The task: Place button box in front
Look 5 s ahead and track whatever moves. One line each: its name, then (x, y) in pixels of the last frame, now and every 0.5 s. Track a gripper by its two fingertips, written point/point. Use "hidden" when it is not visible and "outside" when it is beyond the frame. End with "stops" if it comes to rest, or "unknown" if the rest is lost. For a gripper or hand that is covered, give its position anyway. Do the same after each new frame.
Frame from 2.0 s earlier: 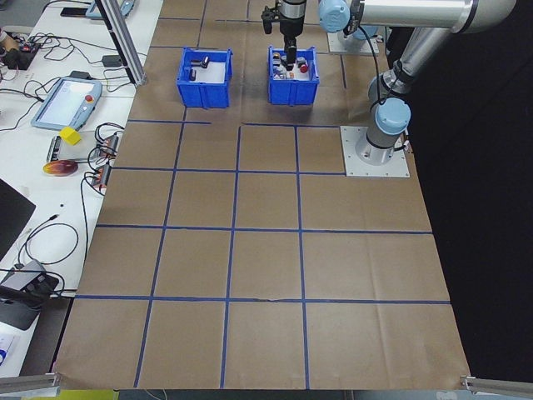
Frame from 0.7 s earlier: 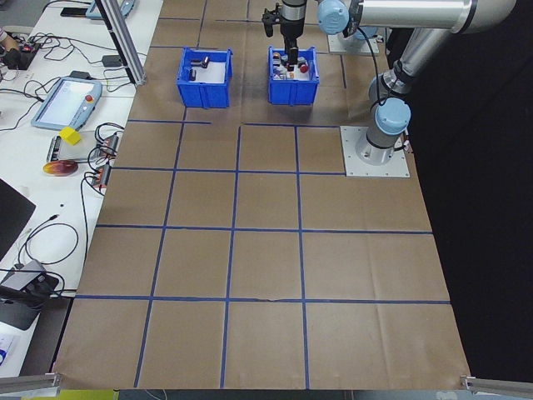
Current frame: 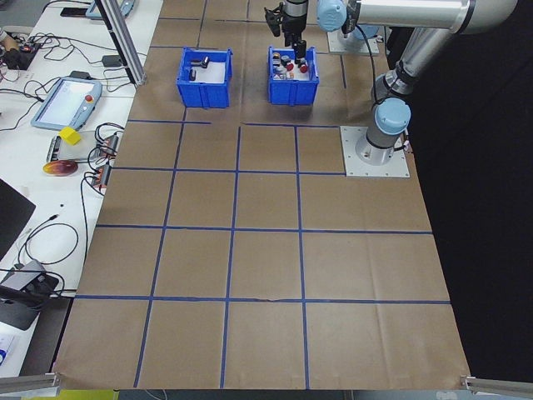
blue bin with colored buttons: (293, 77) (293, 77) (293, 77) (293, 77) (293, 77) (293, 77) (294, 77) (295, 76) (286, 75) (265, 74) (247, 72)
blue bin with dark cylinders: (205, 78) (205, 78) (205, 78) (205, 78) (205, 78) (205, 78) (203, 68) (198, 44) (202, 24) (218, 9) (227, 5)
left gripper: outside outside outside (216, 56)/(237, 58) (219, 59)/(235, 61) (223, 62)/(233, 63) (224, 54)/(230, 55) (219, 30)/(224, 31) (216, 16)/(222, 17) outside outside
right gripper: (301, 62)/(294, 55) (315, 61)/(302, 56) (328, 61)/(310, 57) (338, 62)/(316, 58) (331, 65)/(315, 63) (325, 69)/(314, 67) (320, 70)/(313, 70) (319, 69)/(313, 68) (310, 66)/(304, 66) (289, 62)/(283, 61) (271, 61)/(265, 60)

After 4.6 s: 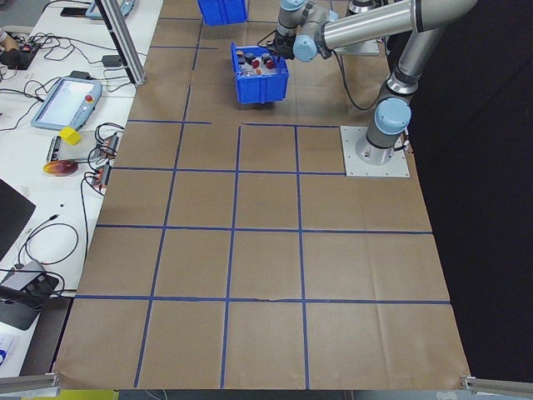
blue bin with colored buttons: (260, 74) (242, 71) (225, 68) (211, 66) (213, 68) (213, 69) stops
blue bin with dark cylinders: (222, 5) (228, 5) (234, 4) (238, 4) (241, 4) (251, 8) (261, 12) (269, 18) (274, 28) (278, 39) (278, 52)
left gripper: outside outside outside outside outside outside outside outside outside (297, 25)/(303, 25) (297, 39)/(303, 40)
right gripper: (284, 61)/(278, 60) (266, 61)/(261, 60) (249, 61)/(243, 60) (235, 61)/(229, 60) (239, 62)/(232, 60) (249, 59)/(239, 54) (260, 57)/(245, 48) (269, 56)/(254, 43) (275, 55)/(267, 44) (281, 55)/(280, 44) (279, 55)/(279, 44)

